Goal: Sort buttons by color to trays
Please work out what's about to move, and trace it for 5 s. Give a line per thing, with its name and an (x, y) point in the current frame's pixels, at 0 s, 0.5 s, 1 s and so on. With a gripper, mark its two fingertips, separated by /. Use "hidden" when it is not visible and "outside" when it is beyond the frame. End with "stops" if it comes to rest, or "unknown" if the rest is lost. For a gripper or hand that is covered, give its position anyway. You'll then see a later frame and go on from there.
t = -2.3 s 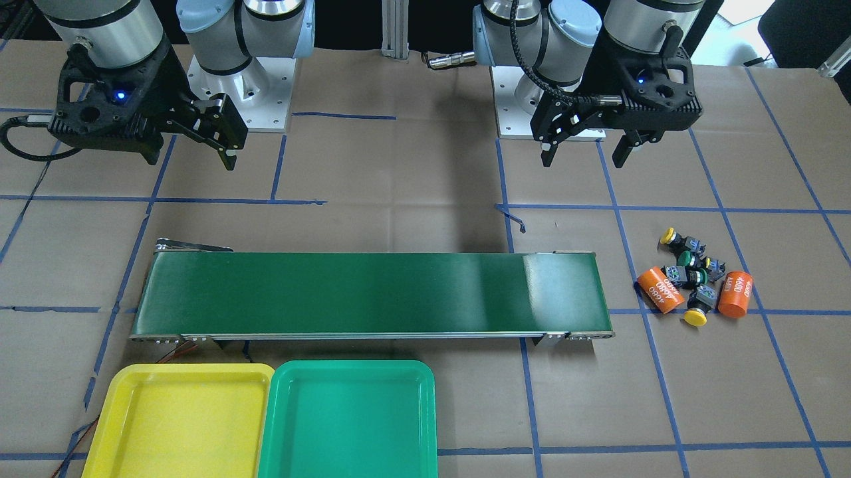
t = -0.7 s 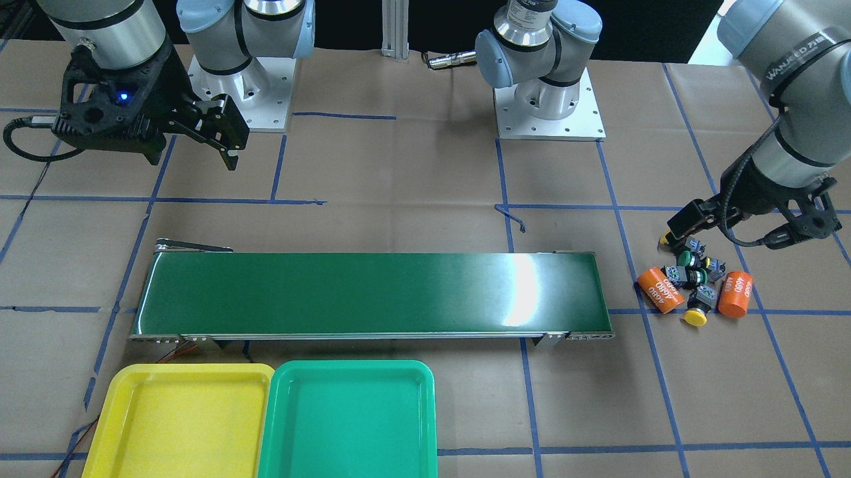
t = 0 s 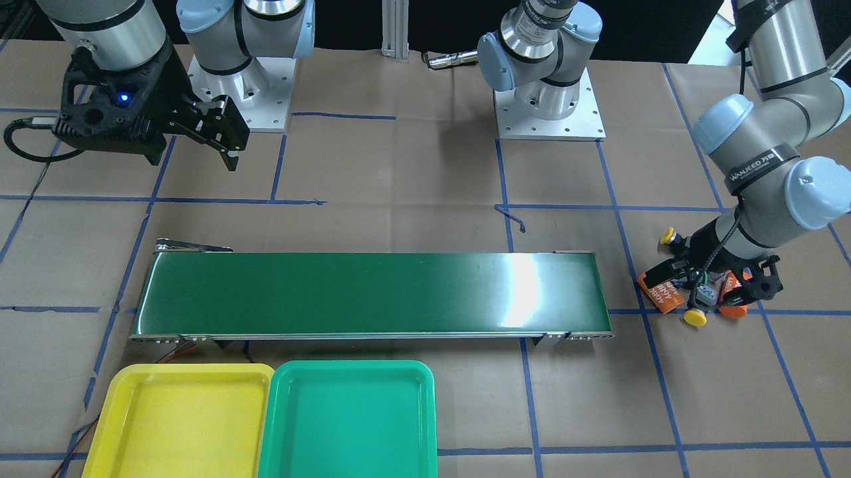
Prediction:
orange cylinder: (660, 289) (659, 290) (659, 291) (660, 294) (669, 301) (651, 305) (605, 306) (560, 306) (547, 301) (530, 295) (506, 289)
robot's left gripper: (683, 269)/(646, 284) (668, 278)/(636, 291) (661, 281)/(640, 289) (659, 282)/(639, 290) (663, 285)/(642, 292) (665, 288)/(639, 288) (624, 307)/(598, 290) (578, 317)/(566, 291) (560, 316)/(555, 289) (552, 315)/(546, 283) (578, 323)/(562, 276)
robot's right gripper: (232, 166)/(162, 160) (248, 160)/(178, 160) (279, 143)/(218, 175) (304, 135)/(272, 185) (315, 165)/(304, 217) (311, 178)/(301, 230) (286, 207)/(276, 259) (275, 211)/(262, 263) stops

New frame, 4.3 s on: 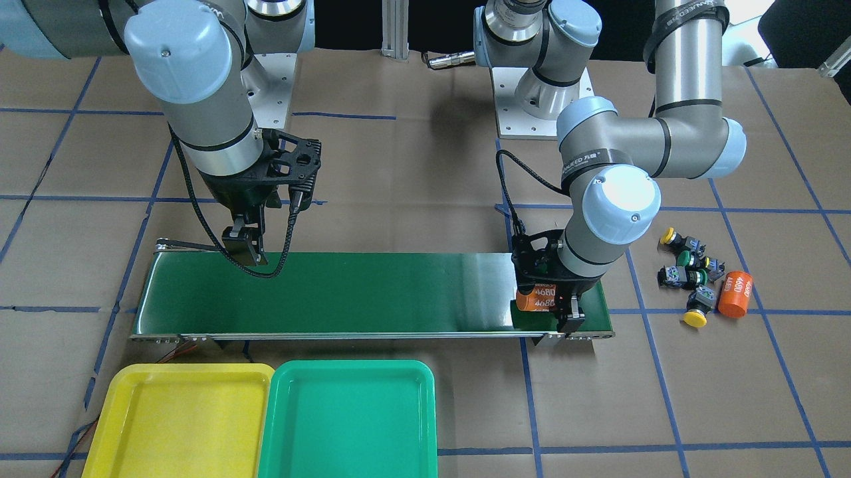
orange cylinder: (539, 297) (514, 291) (488, 286) (459, 285) (430, 284) (400, 283) (370, 283) (341, 283) (312, 283) (283, 283) (253, 282)
orange cylinder: (735, 293) (735, 293) (735, 293) (735, 293) (735, 293) (735, 295) (715, 299) (671, 306) (627, 313) (548, 302) (506, 292)
robot's left gripper: (553, 313)/(549, 286) (561, 323)/(551, 276) (645, 321)/(613, 278) (729, 313)/(686, 280) (772, 318)/(728, 293) (759, 312)/(722, 291) (738, 307)/(716, 294) (742, 315)/(720, 302) (654, 330)/(634, 308) (538, 319)/(527, 293) (506, 301)/(498, 276)

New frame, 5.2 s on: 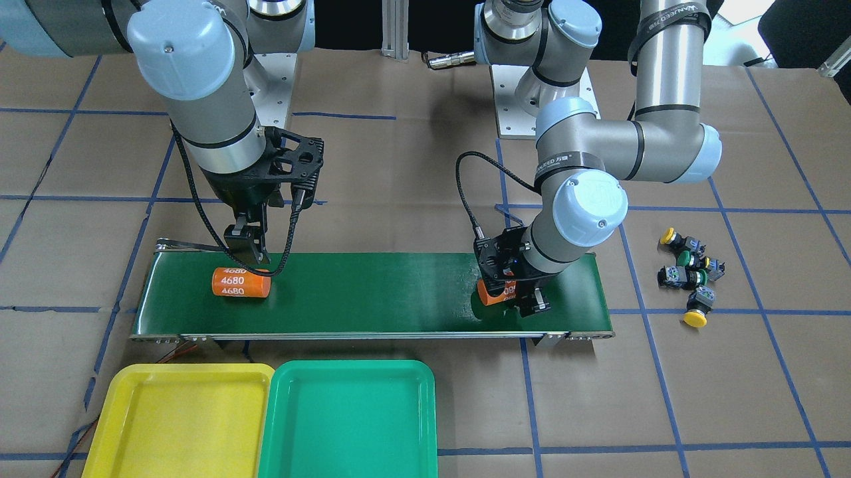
orange cylinder: (241, 281) (211, 281) (182, 281) (151, 281) (119, 284) (92, 286) (96, 278) (99, 272) (101, 268) stops
orange cylinder: (501, 289) (474, 288) (448, 286) (418, 284) (390, 284) (361, 284) (333, 284) (304, 284) (275, 284) (245, 284) (214, 283)
yellow push button: (699, 307) (699, 307) (699, 307) (699, 307) (699, 307) (700, 307) (704, 308) (676, 304) (602, 294) (546, 287) (524, 289)
robot's left gripper: (511, 302)/(500, 271) (558, 309)/(536, 264) (649, 302)/(616, 260) (725, 301)/(684, 269) (732, 318)/(692, 293) (719, 319)/(681, 297) (705, 314)/(687, 304) (701, 317)/(683, 305) (615, 312)/(600, 294) (545, 296)/(536, 276) (536, 300)/(529, 280)

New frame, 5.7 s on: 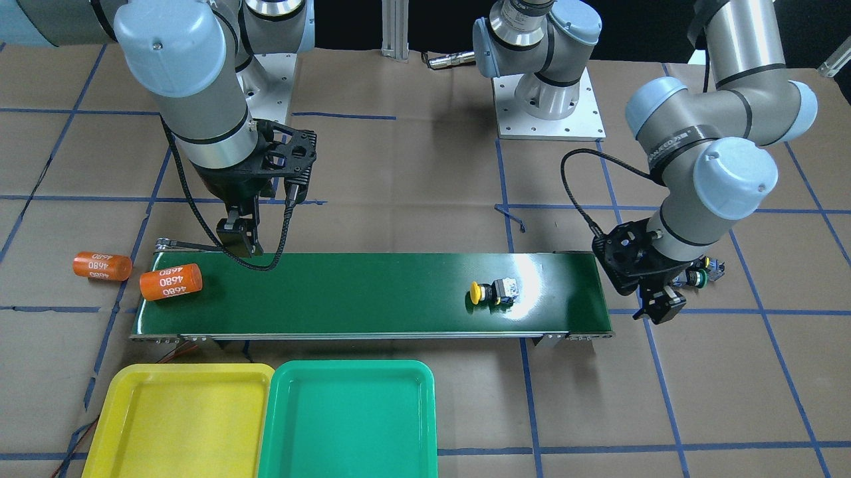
orange cylinder: (170, 281) (129, 298) (87, 315) (83, 322) (82, 327) (82, 327) (82, 327) (82, 327) hidden hidden hidden
yellow push button: (493, 292) (466, 292) (438, 292) (411, 291) (383, 291) (355, 291) (308, 299) (257, 310) (220, 358) (190, 419) (168, 462)
green push button: (682, 276) (682, 276) (682, 276) (683, 278) (681, 280) (671, 287) (623, 291) (565, 294) (529, 294) (500, 294) (472, 293)
robot's left gripper: (630, 315)/(604, 269) (675, 300)/(652, 255) (683, 290)/(665, 248) (679, 296)/(665, 257) (678, 292)/(671, 273) (674, 302)/(666, 281) (589, 298)/(581, 277) (555, 303)/(547, 279) (613, 307)/(592, 268) (692, 287)/(669, 248) (716, 278)/(707, 242)
robot's right gripper: (269, 200)/(257, 252) (287, 194)/(275, 246) (356, 225)/(348, 275) (399, 262)/(400, 309) (381, 271)/(388, 316) (343, 271)/(345, 314) (312, 286)/(311, 304) (251, 298)/(247, 315) (180, 361)/(172, 382) (169, 431)/(159, 457) (171, 398)/(147, 462)

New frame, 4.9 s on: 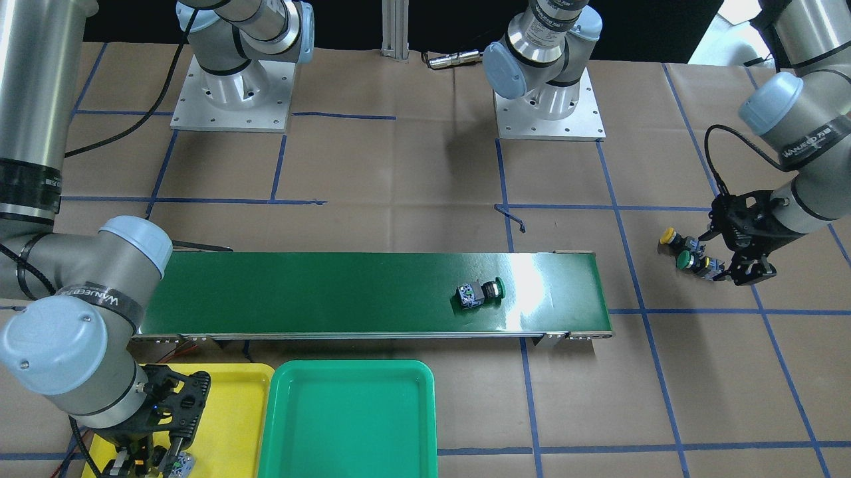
green push button: (480, 293) (452, 293) (424, 293) (394, 292) (367, 292) (340, 292) (321, 310) (304, 333) (286, 355) (322, 390) (350, 411)
green push button: (701, 264) (701, 264) (701, 264) (701, 264) (695, 269) (689, 275) (646, 280) (593, 285) (541, 290) (504, 292) (476, 292)
robot's left gripper: (713, 279)/(699, 241) (715, 275)/(717, 242) (714, 281)/(719, 251) (709, 287)/(714, 261) (720, 282)/(720, 267) (714, 284)/(710, 268) (642, 295)/(637, 278) (581, 299)/(576, 281) (603, 307)/(588, 262) (656, 291)/(649, 245) (689, 263)/(691, 222)
robot's right gripper: (171, 414)/(151, 469) (191, 336)/(168, 400) (269, 266)/(260, 324) (345, 238)/(346, 289) (367, 261)/(371, 308) (339, 279)/(342, 323) (297, 292)/(296, 318) (272, 296)/(270, 317) (258, 336)/(251, 360) (300, 394)/(292, 419) (342, 381)/(325, 429)

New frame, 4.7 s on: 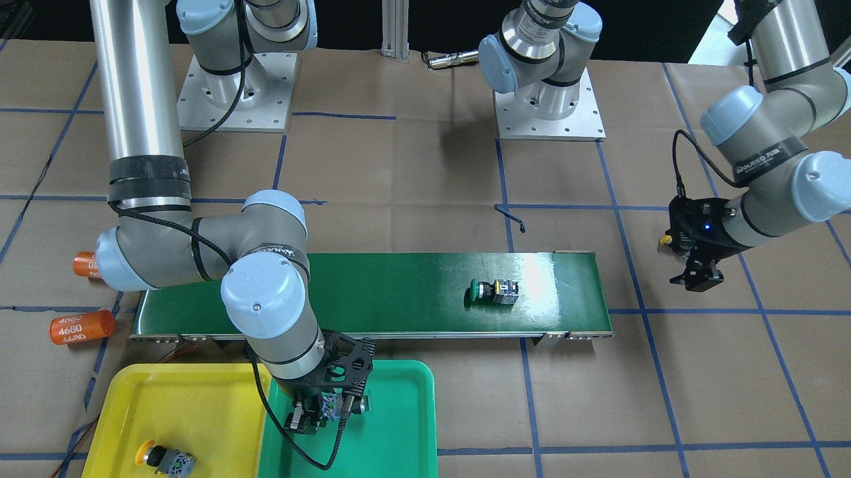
green push button: (493, 292) (466, 292) (438, 292) (410, 291) (382, 291) (354, 292) (326, 293) (305, 302) (285, 313) (311, 403) (328, 466)
yellow push button: (682, 243) (682, 243) (686, 244) (691, 245) (682, 249) (618, 268) (557, 284) (529, 283) (502, 283) (473, 284) (453, 284)
robot's left gripper: (670, 281)/(666, 237) (693, 258)/(697, 218) (688, 262)/(693, 227) (691, 259)/(692, 244) (704, 258)/(702, 243) (651, 280)/(645, 263) (577, 289)/(572, 272) (562, 295)/(554, 270) (594, 286)/(560, 241) (612, 220)/(558, 193) (614, 181)/(552, 178)
robot's right gripper: (324, 395)/(315, 420) (337, 368)/(317, 425) (310, 286)/(301, 345) (314, 242)/(314, 296) (360, 240)/(355, 289) (361, 258)/(358, 303) (336, 268)/(331, 312) (301, 291)/(298, 310) (286, 309)/(282, 326) (294, 397)/(290, 417) (335, 445)/outside

